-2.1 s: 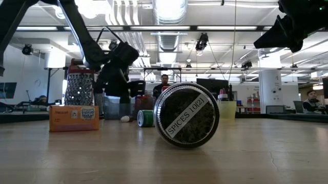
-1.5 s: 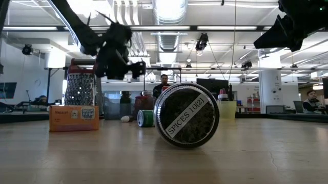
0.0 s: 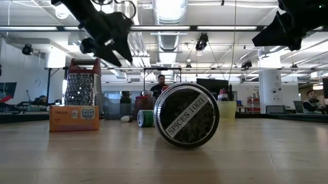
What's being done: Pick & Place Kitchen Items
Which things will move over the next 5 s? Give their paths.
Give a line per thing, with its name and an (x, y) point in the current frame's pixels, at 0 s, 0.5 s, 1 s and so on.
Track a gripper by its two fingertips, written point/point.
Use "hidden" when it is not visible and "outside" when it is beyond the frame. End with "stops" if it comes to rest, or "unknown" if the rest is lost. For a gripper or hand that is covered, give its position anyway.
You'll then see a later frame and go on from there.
marker with white end: (127, 119) (127, 119) (127, 119) (127, 119) (127, 119) (127, 119) (127, 118) (139, 100) (182, 39) hidden hidden
robot's left gripper: (121, 66)/(132, 61) (125, 87)/(138, 86) (126, 102)/(140, 103) (123, 110)/(137, 112) (125, 115)/(136, 116) (126, 117)/(136, 118) (127, 118)/(133, 119) (134, 108)/(138, 108) (190, 22)/(193, 17) outside outside
robot's right gripper: (253, 42)/(254, 45) (253, 43)/(254, 44) (253, 43)/(254, 45) (253, 42)/(255, 46) (253, 43)/(254, 45) (253, 43)/(254, 45) (253, 43)/(254, 45) (253, 42)/(254, 44) (248, 6)/(247, 12) outside outside

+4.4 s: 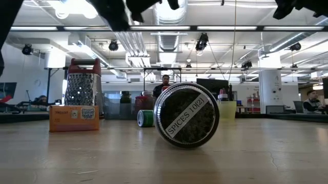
marker with white end: hidden hidden hidden hidden hidden hidden hidden hidden (230, 3) (225, 32) (215, 54)
robot's left gripper: outside outside outside outside outside outside outside outside outside (171, 4)/outside (146, 22)/(152, 13)
robot's right gripper: outside outside outside outside outside outside outside outside (237, 4)/(237, 6) (228, 32)/(229, 33) (213, 65)/(213, 65)

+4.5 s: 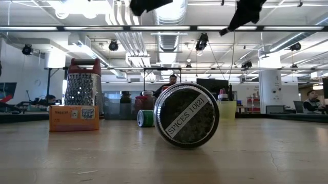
marker with white end: (226, 31) (216, 53) (206, 75) (211, 90) hidden hidden hidden hidden hidden hidden hidden
robot's left gripper: (173, 1)/outside (147, 22)/(153, 13) (140, 28)/(148, 24) (139, 34)/(147, 31) (138, 37)/(146, 34) stops
robot's right gripper: (230, 30)/(230, 31) (214, 63)/(214, 64) (206, 76)/(206, 77) (213, 87)/(214, 88) (213, 95)/(214, 96) (209, 100)/(209, 100) (209, 105)/(210, 105) (208, 107)/(209, 107) (208, 109)/(209, 109) (208, 108)/(209, 109) (206, 92)/(207, 93)

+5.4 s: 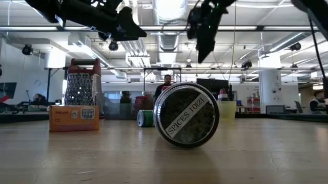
small bottle with red cap: hidden hidden hidden hidden hidden hidden (206, 94) (215, 94) (225, 95) (228, 100) (228, 103)
robot's right gripper: (200, 64)/(200, 64) (192, 46)/(192, 48) (193, 73)/(193, 75) (192, 84)/(192, 86) (192, 93)/(192, 94) (195, 93)/(195, 94) (210, 71)/(210, 72) (222, 72)/(223, 73) (225, 81)/(226, 82) (226, 91)/(227, 91) (226, 97)/(228, 97)

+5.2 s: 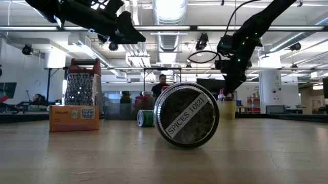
robot's left gripper: (137, 43)/(145, 40) (137, 43)/(145, 40) (139, 42)/(146, 40) (139, 48)/(136, 48) (123, 60)/(101, 66) (102, 82)/(66, 84) (98, 88)/(57, 88) (103, 86)/(63, 87) (99, 85)/(54, 88) (101, 89)/(53, 92) (96, 98)/(45, 100)
robot's right gripper: (225, 96)/(227, 96) (223, 68)/(225, 70) (229, 42)/(230, 47) (232, 44)/(233, 49) (227, 39)/(228, 44) stops

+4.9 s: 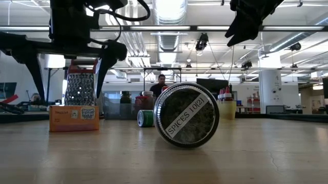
orange cardboard box: (74, 119) (77, 119) (79, 119) (81, 119) (82, 119) (82, 118) (117, 53) (136, 55) (139, 82) (145, 94) (150, 99)
robot's left gripper: (97, 97)/(46, 99) (99, 106)/(48, 109) (104, 104)/(54, 107) (106, 108)/(57, 112) (108, 121)/(58, 125) (102, 123)/(60, 125) (144, 53)/(124, 41) (144, 48)/(146, 41) (142, 75)/(148, 71) (147, 90)/(156, 87) (149, 89)/(159, 85)

